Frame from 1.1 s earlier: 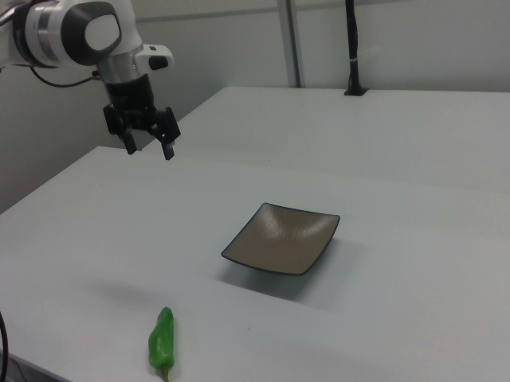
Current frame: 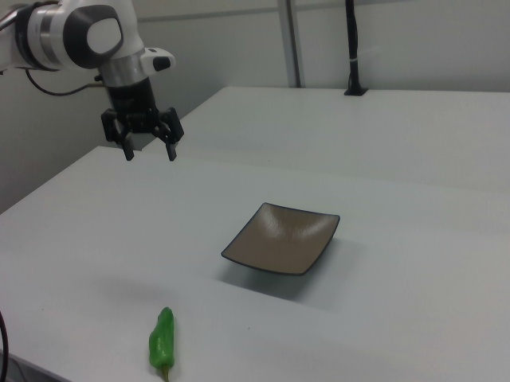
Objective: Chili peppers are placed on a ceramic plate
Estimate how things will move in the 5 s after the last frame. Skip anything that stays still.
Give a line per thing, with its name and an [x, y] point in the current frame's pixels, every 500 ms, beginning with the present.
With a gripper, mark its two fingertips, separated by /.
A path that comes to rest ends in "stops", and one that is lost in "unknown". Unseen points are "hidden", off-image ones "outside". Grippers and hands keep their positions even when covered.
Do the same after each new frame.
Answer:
green chili pepper: [162, 343] [162, 343] [162, 343] [162, 343] [162, 343] [162, 343] [162, 343] [162, 343] [163, 338] [165, 329] [177, 282]
gripper: [173, 159]/[133, 159] [181, 166]/[137, 173] [172, 191]/[126, 196] [163, 237]/[116, 239] [169, 279]/[122, 280] [175, 307]/[130, 308] [187, 327]/[143, 330] [186, 340]/[144, 342] [174, 344]/[156, 346] [176, 338]/[159, 339] [186, 290]/[169, 291]

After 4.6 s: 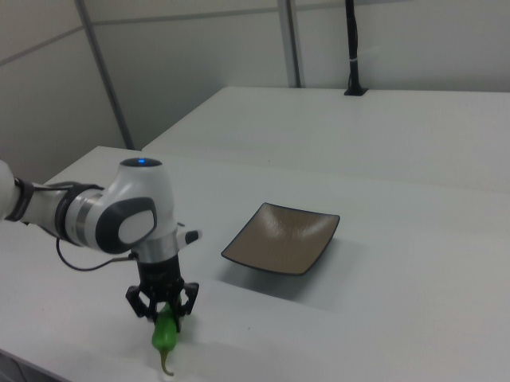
green chili pepper: [166, 327] [179, 272] [195, 221] [225, 224] [255, 226] [280, 229] [283, 236] [285, 238] [286, 239] stops
gripper: [178, 332]/[161, 333] [187, 278]/[170, 278] [207, 227]/[190, 226] [246, 221]/[231, 219] [277, 225]/[262, 223] [294, 233]/[280, 231] [297, 240]/[284, 237] [297, 242]/[284, 239] [304, 241]/[276, 235] [295, 218]/[262, 212] [232, 164]/[198, 156]

